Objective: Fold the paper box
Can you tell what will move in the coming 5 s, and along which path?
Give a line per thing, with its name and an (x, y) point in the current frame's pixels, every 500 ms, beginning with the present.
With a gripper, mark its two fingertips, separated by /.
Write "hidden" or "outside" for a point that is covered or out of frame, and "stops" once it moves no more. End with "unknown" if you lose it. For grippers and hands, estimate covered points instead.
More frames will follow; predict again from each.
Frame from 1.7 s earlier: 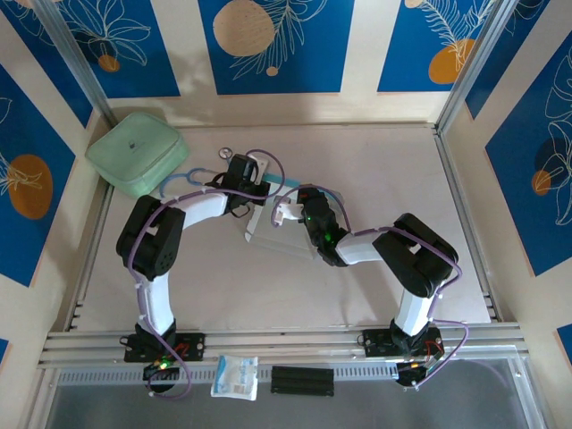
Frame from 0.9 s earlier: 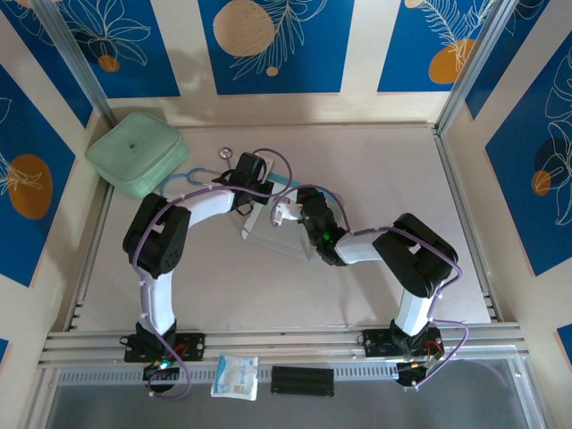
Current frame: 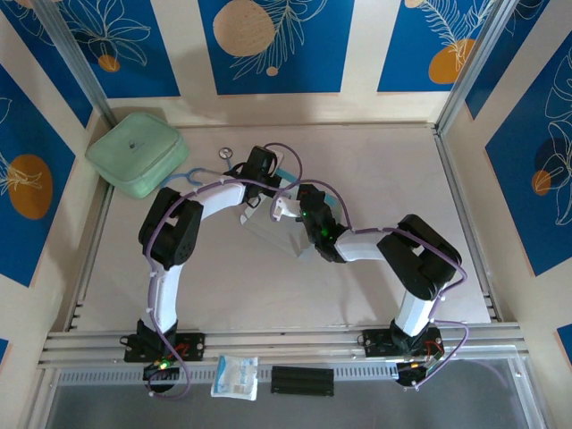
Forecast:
robot's left gripper: (269, 180)/(270, 180) (264, 187)/(274, 191) (246, 189)/(261, 190) (242, 165)/(258, 163) (251, 164)/(267, 161) (257, 160)/(273, 157) (266, 165)/(280, 162) (268, 177)/(278, 175) (260, 169)/(275, 167) (262, 159)/(280, 155) (268, 165)/(280, 162)
robot's right gripper: (304, 187)/(304, 187) (304, 185)/(305, 185) (306, 182)/(306, 182) (303, 189)/(304, 183) (300, 200)/(303, 182) (294, 189)/(309, 167) (332, 182)/(350, 188) (327, 181)/(342, 188) (327, 180)/(342, 188) (326, 179)/(339, 187) (323, 182)/(335, 189)

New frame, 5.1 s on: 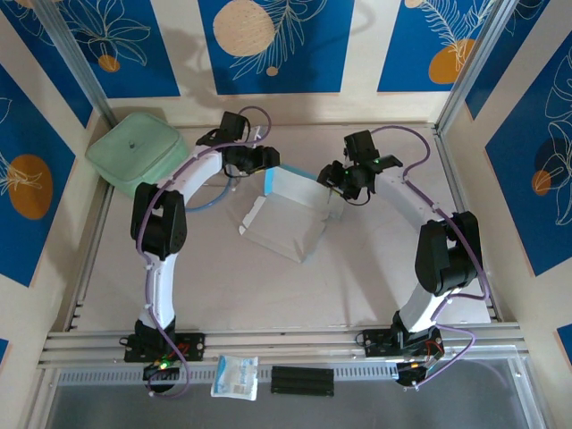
white and blue paper box: (292, 212) (291, 213) (293, 214) (296, 214) (296, 215) (297, 216) (300, 214) (302, 214) (304, 214) stops
robot's left gripper: (269, 168)/(280, 164) (271, 170)/(279, 167) (266, 174)/(274, 171) (266, 179)/(274, 175) stops
robot's right gripper: (322, 183)/(334, 189) (321, 187)/(330, 192) (319, 185)/(329, 188) (318, 188)/(331, 191) (324, 196)/(340, 201) (318, 209)/(341, 218) (319, 199)/(339, 207) (319, 202)/(341, 210) (316, 197)/(335, 204) (311, 201)/(329, 207) (325, 196)/(348, 200)

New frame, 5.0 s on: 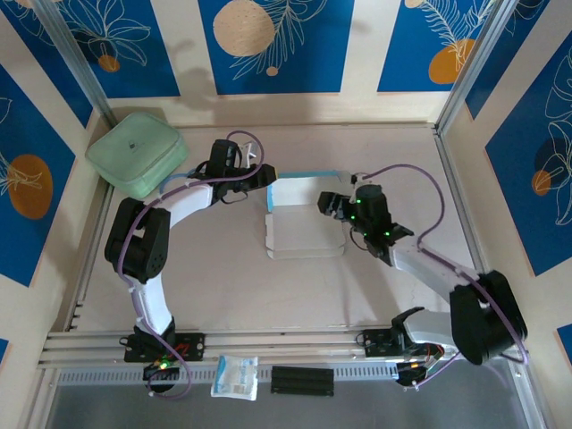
white and blue paper box: (307, 214) (307, 214) (307, 214) (307, 214) (306, 214) (299, 216) (297, 215) (295, 213) stops
robot's left gripper: (269, 179)/(277, 177) (268, 180)/(281, 177) (263, 173)/(279, 170) (287, 196)/(303, 200) (286, 210)/(301, 215) (285, 216)/(296, 218) (293, 228)/(295, 228) (307, 234)/(308, 234) (313, 233)/(313, 233) stops
robot's right gripper: (326, 196)/(349, 199) (346, 190)/(368, 191) (348, 188)/(370, 189) (351, 181)/(366, 182) (346, 185)/(353, 185) (339, 189)/(341, 189) (339, 195)/(340, 195) (340, 198)/(340, 198) (340, 199)/(340, 200) (339, 199)/(339, 199) (344, 197)/(353, 199)

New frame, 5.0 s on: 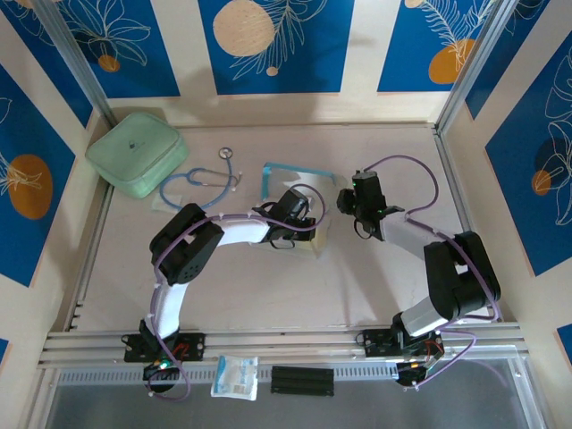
white and blue paper box: (294, 209) (294, 209) (294, 208) (294, 211) (291, 214) (291, 215) (291, 216) (293, 218) (296, 221) stops
robot's left gripper: (313, 233)/(313, 233) (313, 233)/(313, 233) (315, 231)/(315, 231) (315, 231)/(315, 231) (302, 225)/(310, 226) (263, 184)/(276, 182) (258, 180)/(275, 175) (265, 182)/(277, 178) stops
robot's right gripper: (345, 197)/(353, 199) (340, 195)/(342, 195) (336, 196)/(336, 197) (333, 204)/(334, 204) (334, 207)/(335, 207) (335, 208)/(335, 208) (334, 209)/(334, 209) (328, 211)/(333, 211) (318, 209)/(327, 209) (339, 194)/(348, 194) (358, 195)/(368, 196)

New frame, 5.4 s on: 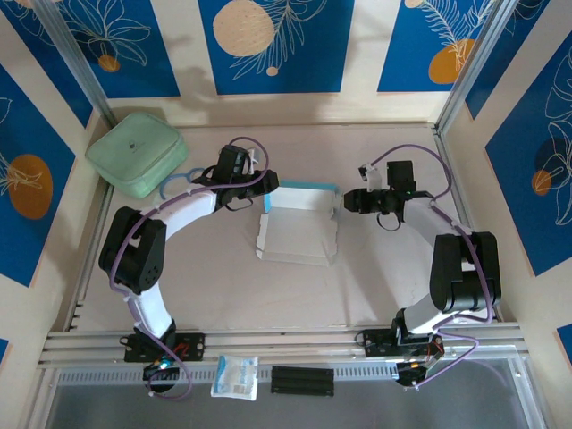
white and blue paper box: (299, 222) (298, 221) (298, 219) (300, 217) (305, 214) (309, 211) (314, 208) (317, 208) (318, 209) (317, 209) (310, 215)
robot's left gripper: (266, 186)/(277, 183) (266, 186)/(277, 183) (266, 185)/(277, 182) (263, 185)/(275, 182) (263, 185)/(274, 182) (262, 186)/(274, 183) (263, 188)/(274, 185) (264, 191)/(276, 188) (267, 191)/(278, 188) (264, 185)/(278, 182) (274, 180)/(292, 191)
robot's right gripper: (345, 201)/(352, 200) (334, 202)/(340, 201) (327, 202)/(334, 199) (328, 191)/(330, 190) (326, 186)/(327, 185) (323, 181)/(325, 181) (320, 197)/(324, 196) (318, 199)/(324, 198) (338, 168)/(353, 168) (321, 173)/(330, 171) (322, 179)/(323, 179)

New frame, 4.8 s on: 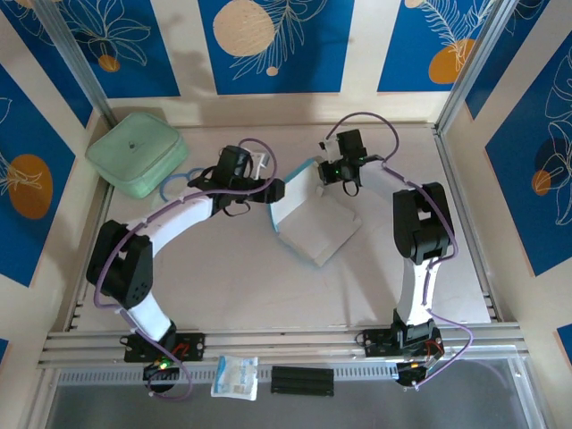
white and blue paper box: (313, 210) (305, 220) (300, 224) (299, 224) (301, 221) (303, 218) (302, 216) (301, 216) stops
robot's left gripper: (265, 188)/(283, 190) (281, 179)/(293, 199) (281, 183)/(286, 195) (286, 183)/(288, 190) (293, 182)/(294, 184) (308, 181)/(308, 182) (297, 181)/(298, 181) stops
robot's right gripper: (323, 173)/(325, 172) (319, 183)/(320, 183) (322, 185)/(323, 185) (323, 189)/(324, 189) (321, 194)/(330, 192) (337, 194)/(360, 193) (350, 181)/(369, 186) (334, 183)/(350, 183) (339, 181)/(353, 182) (329, 174)/(344, 178) (327, 175)/(342, 178)

